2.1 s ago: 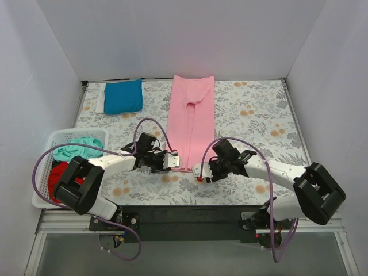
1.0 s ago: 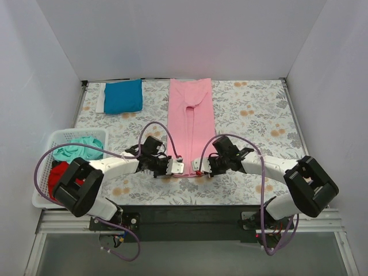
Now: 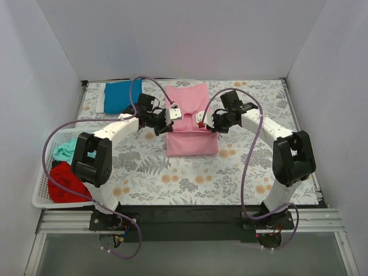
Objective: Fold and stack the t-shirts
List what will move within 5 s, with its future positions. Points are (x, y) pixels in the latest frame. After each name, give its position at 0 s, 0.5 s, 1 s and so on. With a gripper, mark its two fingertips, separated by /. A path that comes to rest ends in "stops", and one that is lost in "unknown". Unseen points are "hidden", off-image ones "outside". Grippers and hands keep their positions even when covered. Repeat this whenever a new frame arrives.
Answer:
pink t-shirt: (190, 120) (189, 117) (189, 115) (189, 115) (189, 115) (189, 115) (189, 115) (188, 114) (188, 112) (188, 148) (188, 159)
robot's left gripper: (172, 130)/(173, 131) (171, 115)/(171, 116) (168, 113)/(170, 118) (164, 122)/(167, 129) (172, 143)/(174, 149) (172, 143)/(173, 145) (171, 140)/(173, 146) (172, 142)/(172, 143) (171, 133)/(171, 134) (166, 153)/(166, 155) (164, 161)/(164, 162)
robot's right gripper: (212, 131)/(212, 131) (208, 116)/(208, 116) (209, 122)/(208, 112) (212, 128)/(212, 122) (209, 148)/(208, 143) (210, 147)/(209, 142) (209, 147)/(208, 141) (209, 143)/(209, 143) (212, 129)/(212, 129) (215, 153)/(215, 153) (211, 156)/(211, 156)

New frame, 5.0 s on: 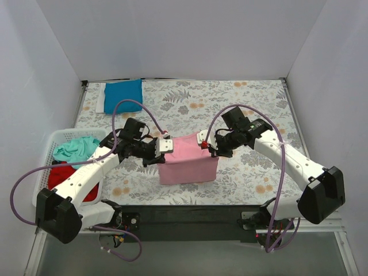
pink t-shirt: (188, 159) (184, 156) (182, 158) (181, 164) (181, 164) (181, 165) (181, 171) (182, 177) (182, 175) (183, 174) (184, 172)
robot's left gripper: (165, 161)/(165, 162) (162, 149)/(162, 151) (164, 149)/(165, 150) (163, 150)/(164, 156) (177, 150)/(177, 158) (181, 156)/(181, 163) (181, 166)/(181, 167) (183, 160)/(183, 162) (186, 155)/(185, 156) (185, 159)/(185, 160) (187, 153)/(187, 154)
robot's right gripper: (212, 156)/(212, 156) (204, 151)/(204, 151) (203, 154)/(203, 154) (202, 160)/(201, 154) (187, 144)/(187, 144) (182, 145)/(182, 145) (185, 162)/(185, 162) (185, 168)/(185, 168) (185, 166)/(185, 166) (188, 154)/(188, 154) (188, 161)/(188, 161)

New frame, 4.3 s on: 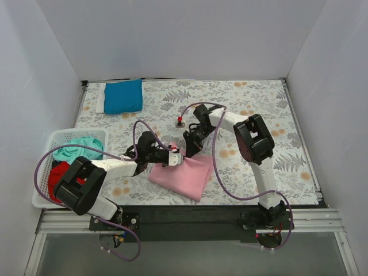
pink t-shirt: (183, 174) (183, 173) (184, 172) (185, 171) (185, 170) (185, 170) (185, 169) (185, 169) (185, 169) (185, 169) (186, 167)
robot's left gripper: (185, 157)/(185, 158) (186, 157)/(186, 159) (188, 152)/(188, 153) (190, 147)/(190, 148) (190, 144)/(191, 149) (188, 131)/(190, 142) (169, 129)/(172, 138) (170, 129)/(174, 136) (174, 136)/(177, 144) (174, 139)/(175, 144) (173, 139)/(174, 140)
robot's right gripper: (186, 159)/(186, 159) (188, 159)/(188, 159) (188, 162)/(188, 162) (188, 163)/(188, 163) (188, 162)/(188, 162) (191, 157)/(191, 155) (207, 143)/(208, 137) (207, 154)/(208, 149) (209, 160)/(209, 156) (210, 161)/(210, 161) (214, 158)/(214, 158)

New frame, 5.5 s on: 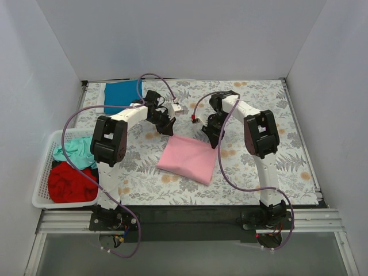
pink t-shirt: (189, 159) (194, 151) (194, 151) (194, 151) (193, 152) (191, 151) (190, 151) (193, 152) (194, 151) (198, 148) (198, 147)
robot's left gripper: (173, 134)/(173, 135) (171, 130)/(173, 132) (171, 131)/(179, 133) (184, 159)/(193, 154) (178, 168)/(186, 159) (173, 161)/(181, 155) (177, 166)/(185, 159) (176, 148)/(182, 144) (181, 136)/(187, 129) (168, 123)/(176, 118) (148, 130)/(163, 124)
robot's right gripper: (213, 148)/(213, 148) (215, 135)/(216, 132) (203, 133)/(209, 127) (192, 157)/(200, 160) (199, 160)/(206, 166) (205, 158)/(212, 158) (200, 168)/(206, 170) (203, 150)/(208, 149) (201, 140)/(205, 140) (209, 126)/(213, 125) (186, 142)/(190, 132)

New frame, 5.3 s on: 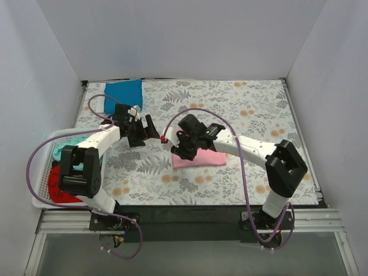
pink t-shirt: (198, 147) (198, 147) (198, 147) (198, 146) (197, 146) (194, 144) (183, 130) (162, 100) (153, 95) (145, 90) (139, 87)
robot's left gripper: (145, 144)/(161, 137) (148, 151)/(162, 142) (151, 153)/(164, 143) (164, 155)/(171, 141) (176, 152)/(182, 139) (178, 146)/(179, 145) (168, 125)/(169, 125) (149, 91)/(150, 92) (140, 86)/(141, 86) (136, 80)/(137, 80) (128, 76)/(130, 76)
robot's right gripper: (181, 158)/(183, 151) (174, 169)/(174, 163) (174, 166)/(174, 166) (175, 158)/(175, 158) (176, 161)/(176, 161) (171, 156)/(171, 156) (186, 145)/(195, 130) (199, 148)/(208, 134) stops

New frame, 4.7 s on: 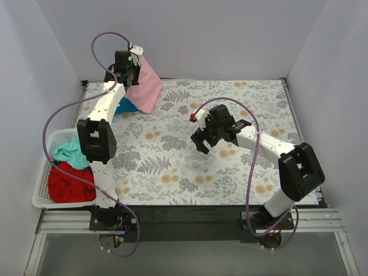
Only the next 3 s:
pink t-shirt: (143, 88) (137, 86) (129, 88) (125, 93) (122, 94) stops
robot's left gripper: (133, 78)/(135, 78) (124, 75)/(126, 76) (113, 80)/(115, 80) (106, 88)/(108, 88) (95, 88)/(105, 89) (89, 67)/(108, 68) (139, 114)/(156, 115)
robot's right gripper: (198, 149)/(207, 135) (197, 149)/(207, 135) (197, 150)/(206, 137) (196, 150)/(206, 137) (198, 151)/(208, 138) (223, 130)/(237, 120) (239, 131)/(254, 123)

